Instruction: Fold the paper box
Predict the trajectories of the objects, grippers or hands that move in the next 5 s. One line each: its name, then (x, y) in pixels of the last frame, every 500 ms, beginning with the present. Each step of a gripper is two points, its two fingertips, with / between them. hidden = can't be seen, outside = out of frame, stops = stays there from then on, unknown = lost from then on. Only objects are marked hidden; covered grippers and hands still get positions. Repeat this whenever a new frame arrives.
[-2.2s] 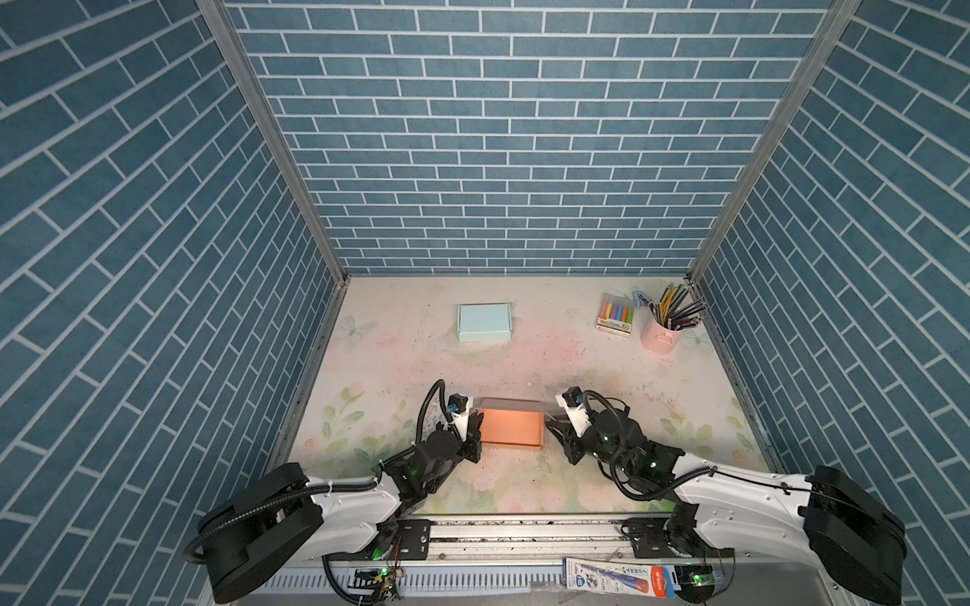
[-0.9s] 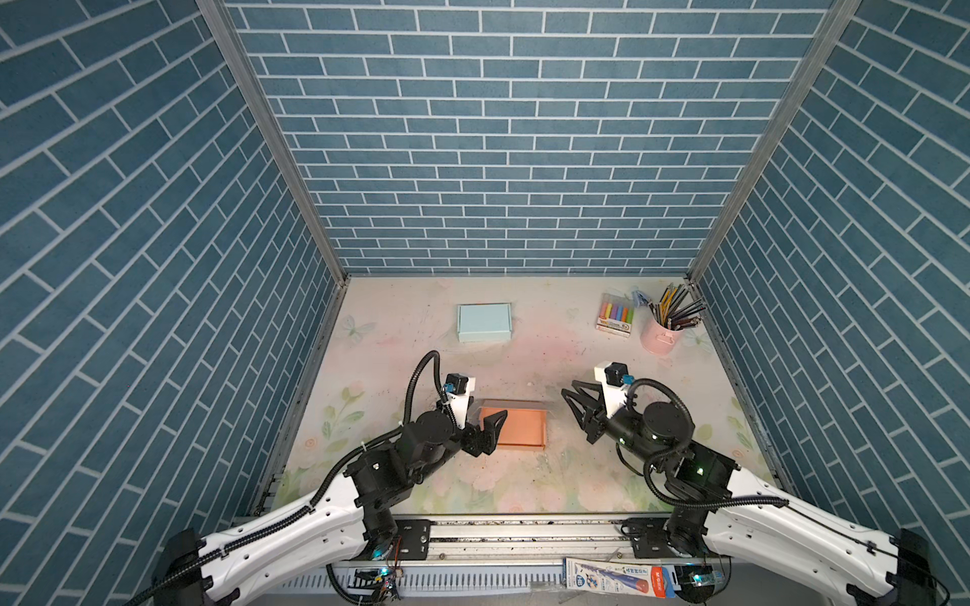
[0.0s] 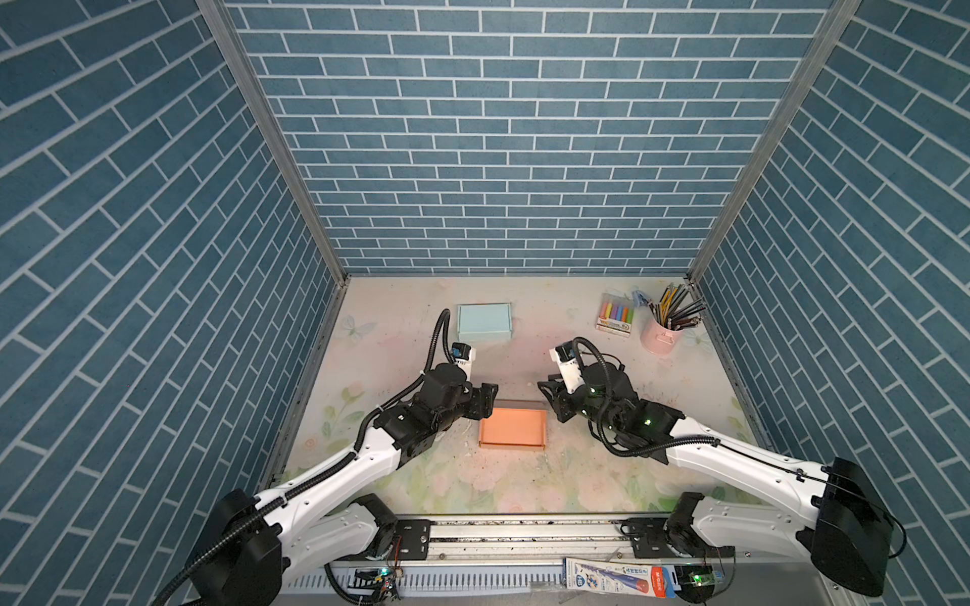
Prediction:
robot's left gripper: (470, 382)/(496, 387) (473, 392)/(498, 397) (471, 400)/(496, 404) (470, 409)/(494, 414) (471, 415)/(494, 419) (472, 419)/(495, 424) (471, 422)/(494, 426) (471, 424)/(494, 428) (471, 423)/(495, 427) (470, 415)/(495, 420) (470, 433)/(495, 440)
robot's right gripper: (539, 384)/(549, 378) (538, 396)/(547, 390) (535, 407)/(543, 402) (536, 415)/(544, 410) (536, 419)/(543, 415) (534, 422)/(542, 418) (534, 426)/(541, 421) (535, 425)/(542, 421) (535, 425)/(544, 419) (536, 427)/(551, 419) (537, 454)/(558, 446)

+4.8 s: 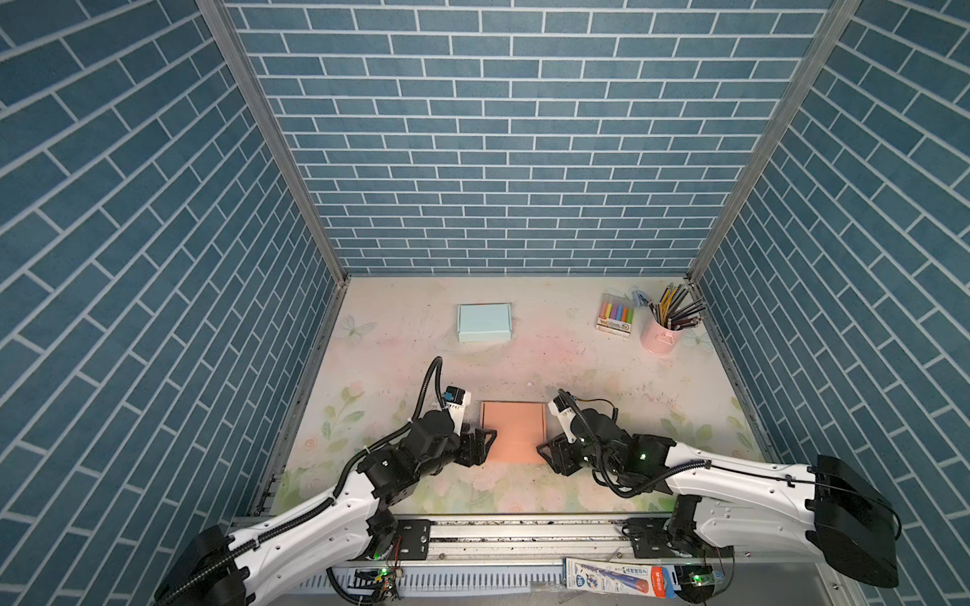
robot's left gripper: (470, 427)/(495, 434) (471, 439)/(496, 445) (473, 445)/(497, 451) (475, 451)/(498, 457) (482, 452)/(504, 459) (483, 454)/(504, 460) (483, 454)/(501, 459) (482, 456)/(500, 461) (483, 457)/(500, 461) (474, 447)/(497, 453) (466, 414)/(489, 418)
robot's right gripper: (538, 449)/(555, 441) (532, 456)/(552, 448) (526, 460)/(545, 451) (525, 466)/(546, 458) (525, 466)/(547, 458) (529, 465)/(549, 458) stops

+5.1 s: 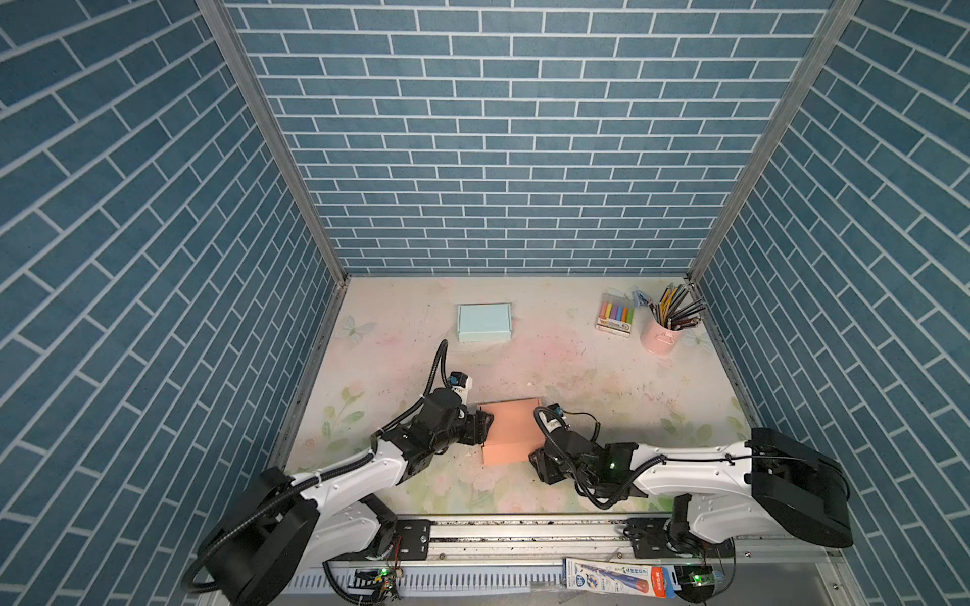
robot's left gripper: (469, 414)/(492, 417) (473, 414)/(494, 418) (474, 413)/(494, 417) (472, 416)/(492, 420) (463, 403)/(485, 405) (473, 394)/(492, 396) (480, 400)/(497, 403) (484, 416)/(500, 418) (489, 422)/(505, 426) (490, 429)/(506, 433) (490, 436)/(505, 439)
robot's right gripper: (531, 456)/(549, 451) (532, 450)/(550, 445) (533, 442)/(551, 437) (533, 432)/(551, 428) (540, 432)/(557, 428) (537, 438)/(550, 434) (537, 439)/(549, 435) (537, 438)/(549, 435) (537, 441)/(548, 438) stops

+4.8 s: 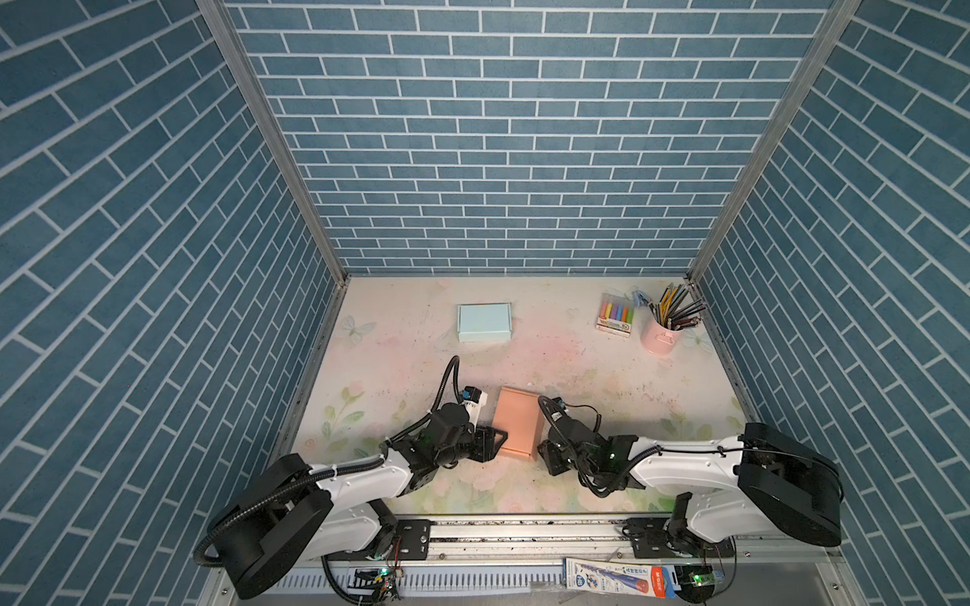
robot's left gripper: (491, 433)/(507, 436) (489, 438)/(505, 441) (482, 430)/(498, 432) (479, 415)/(495, 417) (488, 405)/(504, 405) (490, 404)/(506, 405) (490, 403)/(505, 403) (486, 405)/(503, 406) (478, 425)/(496, 426) (482, 434)/(499, 436) (485, 436)/(502, 438)
robot's right gripper: (538, 450)/(550, 446) (534, 448)/(546, 444) (541, 447)/(552, 443) (551, 428)/(563, 425) (542, 411)/(553, 408) (534, 407)/(544, 404) (530, 406)/(541, 403) (533, 413)/(543, 410) (538, 430)/(547, 427) (531, 434)/(542, 431) (528, 433)/(538, 429)

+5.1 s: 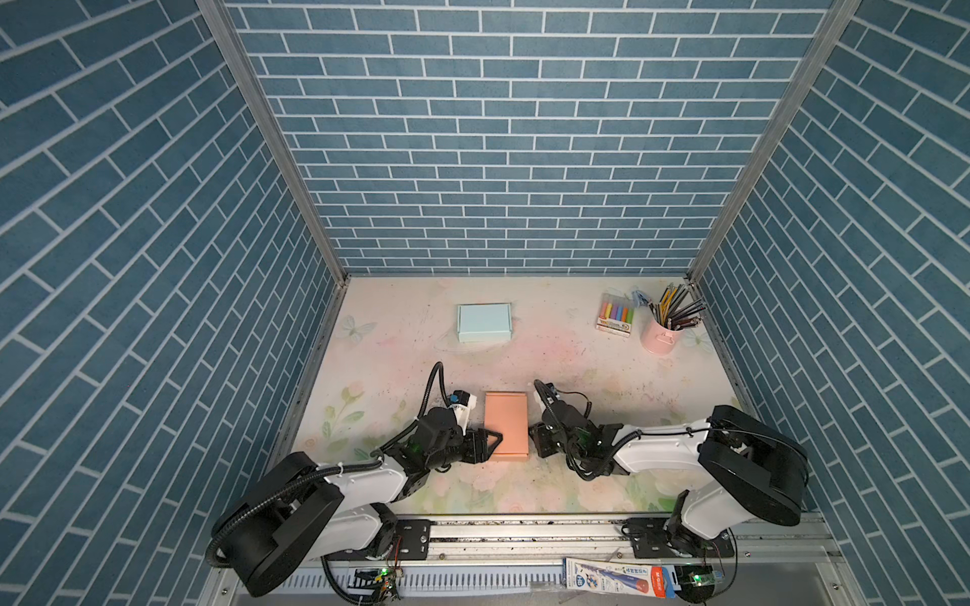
robot's left gripper: (485, 436)/(502, 438) (485, 437)/(504, 439) (477, 447)/(496, 449) (480, 454)/(498, 457) (485, 456)/(502, 460) (487, 453)/(504, 456) (488, 451)/(505, 454) (487, 434)/(504, 437) (475, 426)/(497, 430) (470, 442)/(493, 446) (488, 461)/(508, 467)
robot's right gripper: (528, 432)/(538, 429) (531, 434)/(541, 431) (538, 446)/(548, 442) (534, 454)/(544, 450) (531, 454)/(542, 450) (531, 453)/(541, 448) (532, 452)/(542, 448) (523, 463)/(533, 458) (527, 460)/(541, 454) (528, 428)/(549, 419) (528, 388)/(551, 380)

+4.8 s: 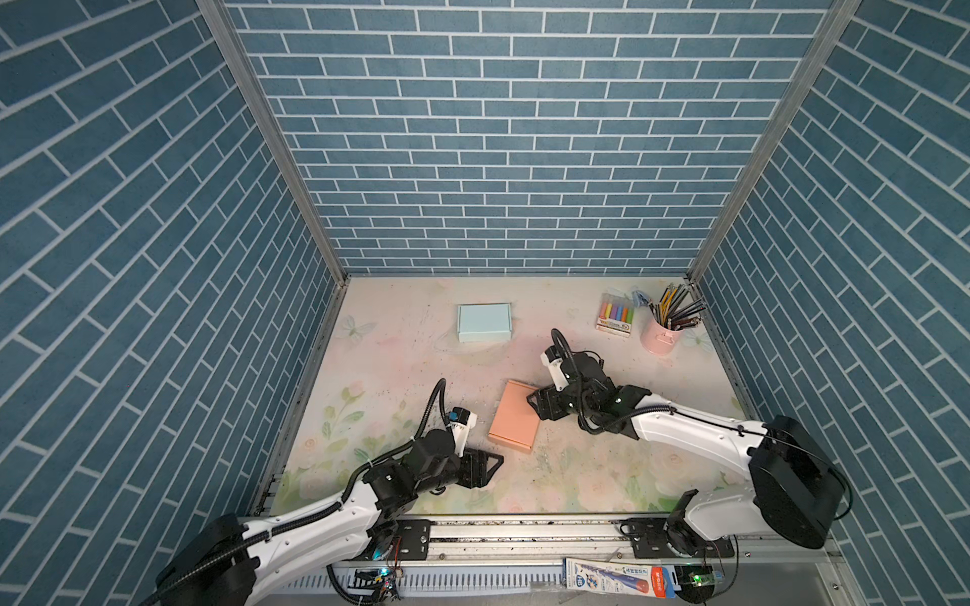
salmon pink paper box: (515, 415) (516, 415) (518, 412) (525, 403) (538, 388) (553, 370) (563, 353) (563, 336) (561, 332) stops
robot's left gripper: (482, 455)/(503, 460) (495, 454)/(516, 459) (502, 442)/(523, 448) (504, 430)/(524, 435) (514, 408)/(534, 412) (528, 376)/(548, 379) (535, 351)/(554, 353) (536, 330)/(554, 331) (535, 330)/(553, 332) (534, 329)/(557, 330) (526, 329)/(551, 330)
robot's right gripper: (529, 399)/(551, 390) (521, 388)/(542, 380) (521, 394)/(539, 387) (534, 398)/(551, 391) (548, 388)/(566, 383) (566, 377)/(583, 375) (572, 366)/(587, 366) (570, 346)/(585, 347) (571, 334)/(585, 336) (569, 332)/(585, 334) (571, 331)/(593, 334)

